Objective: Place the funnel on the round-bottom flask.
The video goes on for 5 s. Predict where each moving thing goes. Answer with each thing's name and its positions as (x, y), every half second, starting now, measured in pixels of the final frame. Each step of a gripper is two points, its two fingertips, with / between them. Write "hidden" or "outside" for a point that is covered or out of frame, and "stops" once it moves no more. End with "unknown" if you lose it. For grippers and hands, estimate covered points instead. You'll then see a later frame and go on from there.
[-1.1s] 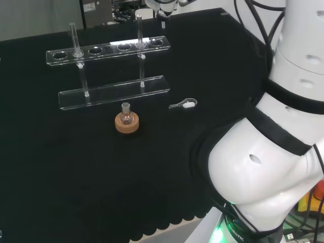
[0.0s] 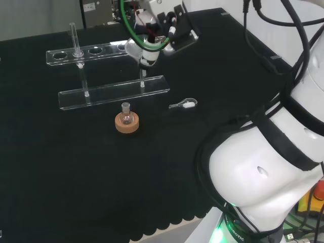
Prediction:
translucent plastic funnel: (139, 53) (130, 68) (125, 77) (123, 78) (120, 80) (120, 81) (121, 81) (122, 81) stops
robot gripper: (143, 67)/(141, 60) (135, 82)/(132, 75) (130, 91)/(127, 84) (127, 93)/(125, 85) (125, 94)/(123, 86) (125, 95)/(123, 88) (125, 96)/(123, 88) (126, 95)/(124, 88) stops

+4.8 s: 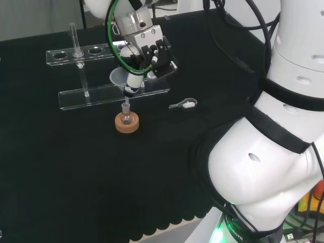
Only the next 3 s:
translucent plastic funnel: (124, 81) (125, 82) (123, 84) (124, 87) (125, 91) stops
robot gripper: (128, 95)/(126, 88) (128, 97)/(126, 89) (127, 98)/(125, 90) (126, 99)/(124, 90) (124, 100)/(124, 90) (124, 97)/(123, 87) (124, 92)/(122, 80)

